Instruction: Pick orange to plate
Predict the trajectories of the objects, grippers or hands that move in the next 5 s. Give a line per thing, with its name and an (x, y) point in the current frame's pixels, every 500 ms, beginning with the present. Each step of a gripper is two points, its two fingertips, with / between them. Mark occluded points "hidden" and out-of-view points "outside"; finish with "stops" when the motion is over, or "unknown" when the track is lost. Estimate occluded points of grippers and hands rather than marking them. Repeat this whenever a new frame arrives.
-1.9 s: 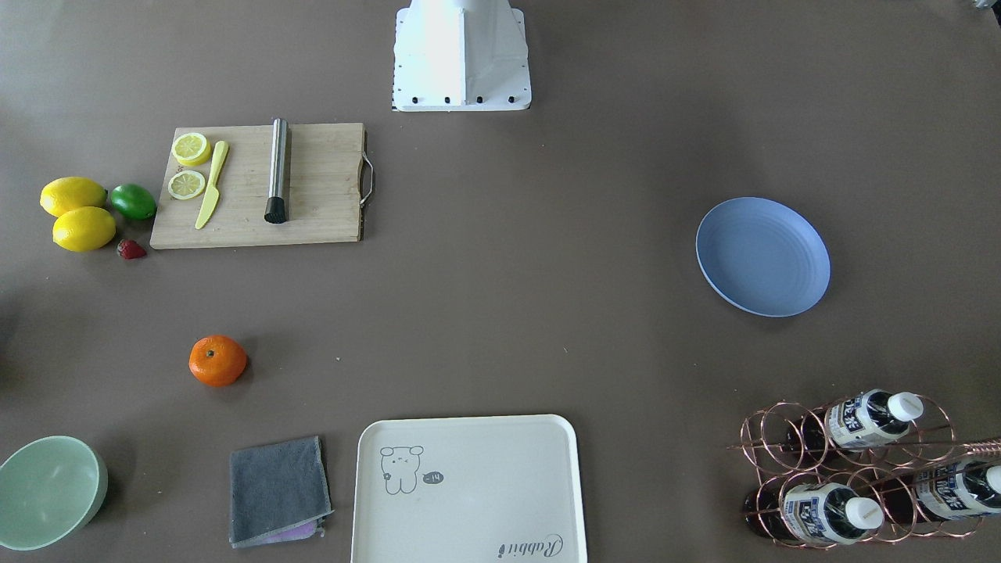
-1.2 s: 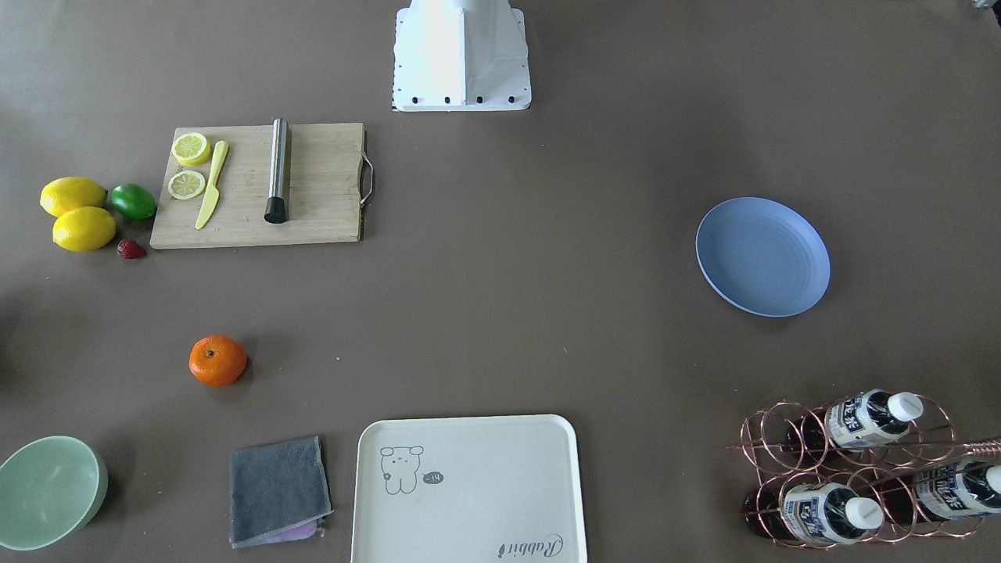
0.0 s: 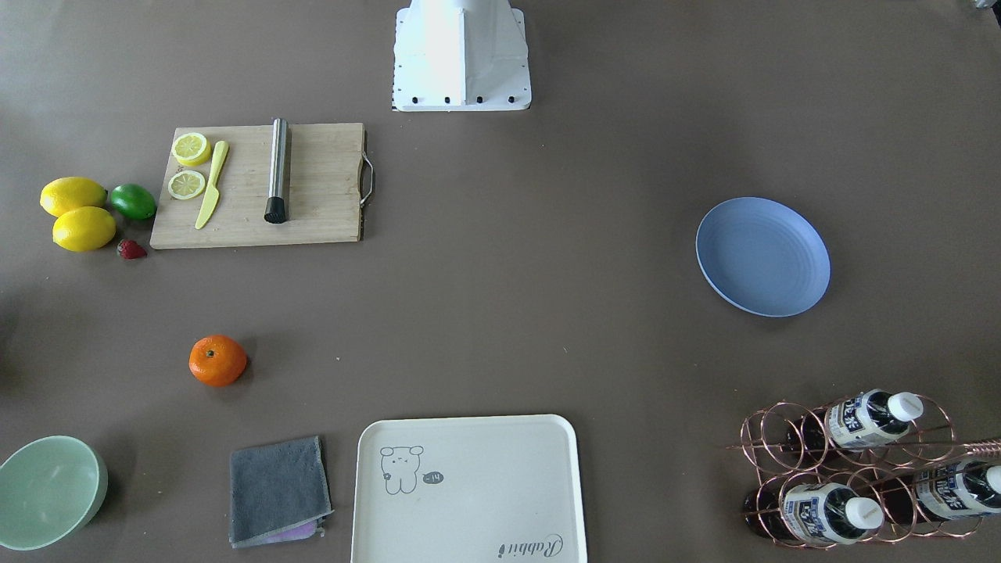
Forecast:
robot's left gripper: outside outside outside outside outside outside outside outside/(998, 210) (938, 251)/(884, 237) (869, 275)/(821, 265) (847, 276)/(803, 265)

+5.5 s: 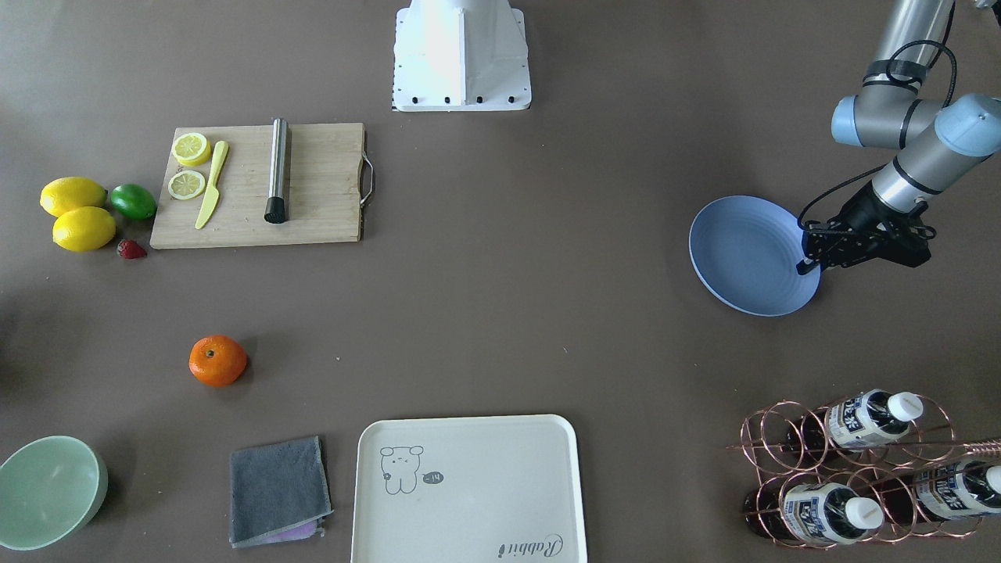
blue plate: (755, 255) (734, 251) (732, 250) (732, 250) (732, 250) (732, 250) (724, 238) (703, 232) (660, 235) (616, 237) (542, 233)
robot's left gripper: (810, 275)/(798, 271) (804, 263)/(802, 262) (806, 266)/(805, 266) (811, 263)/(782, 255) (810, 248)/(768, 235) (789, 249)/(753, 238) (774, 244)/(768, 242) (778, 238)/(775, 238) (751, 236)/(749, 235) (685, 239)/(683, 238) (592, 237)/(589, 237)
robot's right gripper: outside outside outside outside outside outside outside outside outside (10, 264)/outside (93, 278)/(17, 286)

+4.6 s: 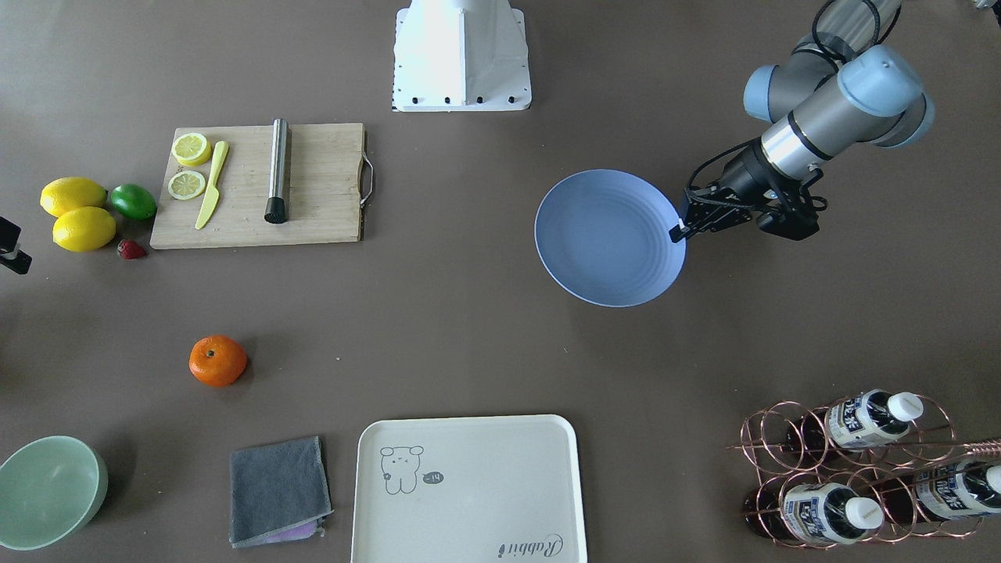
blue plate: (610, 238) (530, 232) (474, 230) (463, 234) (464, 246) (465, 255) stops
robot's left gripper: (674, 239)/(672, 239) (576, 233)/(574, 233) (532, 217)/(530, 217) (527, 221)/(525, 221) (530, 236)/(527, 236) (555, 232)/(515, 233) (563, 228)/(511, 229) (567, 230)/(514, 231) stops
robot's right gripper: (25, 267)/outside (102, 279)/(26, 288) (137, 292)/(64, 299) (157, 300)/(86, 306) (157, 299)/(87, 305) (156, 309)/(84, 314) (208, 353)/(140, 359) (253, 359)/(189, 363) (252, 358)/(189, 362) (247, 363)/(185, 366) (251, 366)/(203, 368)

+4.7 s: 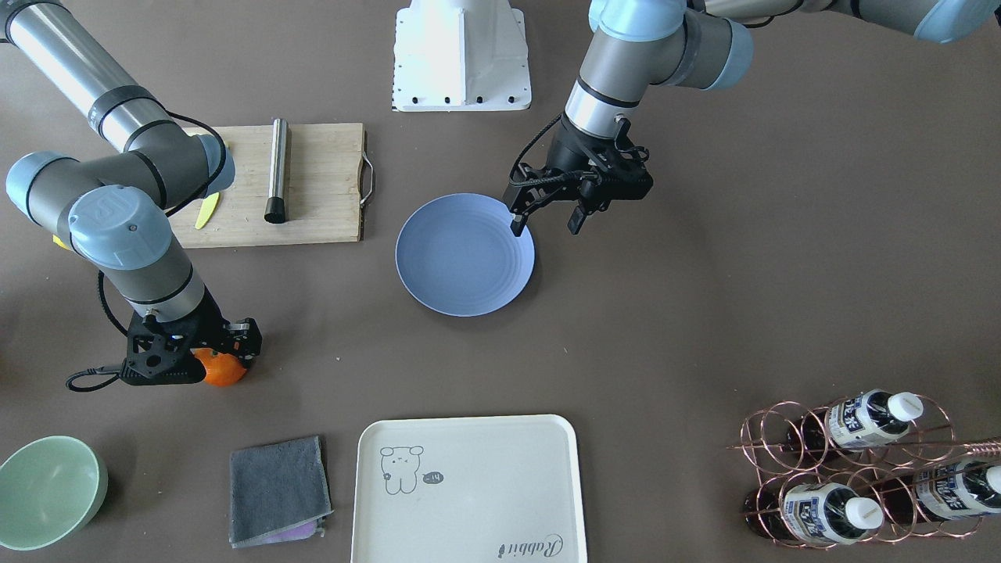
orange: (219, 361) (246, 367) (313, 354) (386, 316) (441, 266) (463, 244) stops
robot's left gripper: (569, 232)/(517, 233) (578, 236)/(525, 237) (649, 259)/(591, 255) (778, 267)/(717, 263) (856, 266)/(792, 257) (866, 270)/(804, 262) (865, 272)/(804, 264) (865, 272)/(804, 265) (871, 273)/(811, 267) (941, 256)/(877, 249) outside/(949, 214)
robot's right gripper: (249, 363)/(192, 366) (263, 369)/(213, 373) (331, 359)/(281, 366) (428, 312)/(382, 321) (481, 256)/(438, 264) (487, 240)/(448, 249) (482, 246)/(443, 254) (491, 239)/(440, 250) (460, 235)/(398, 248) (252, 277)/(177, 291) (48, 271)/outside

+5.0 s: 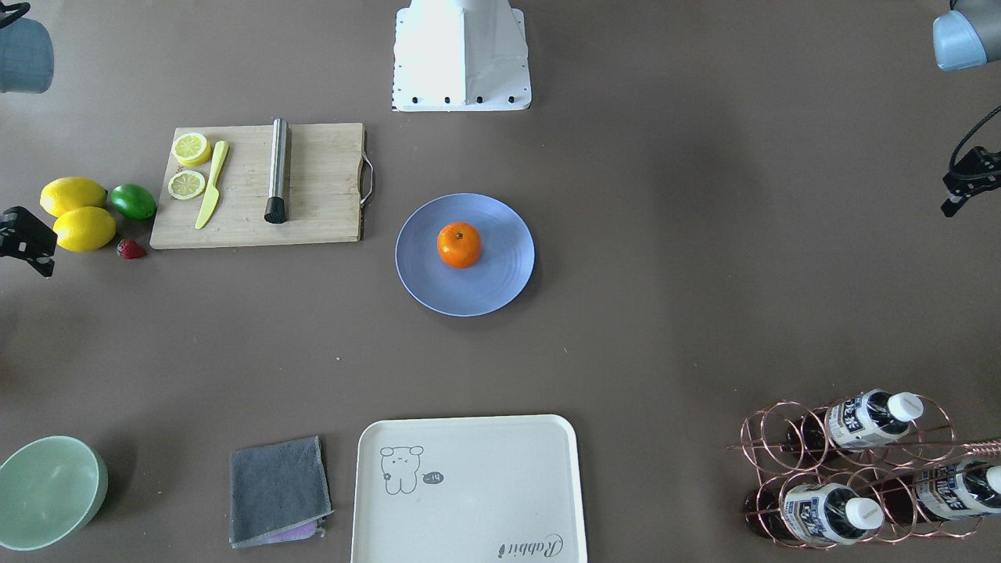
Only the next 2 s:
robot's left gripper: outside/(947, 215) outside outside outside outside
robot's right gripper: (52, 272)/outside outside outside stops

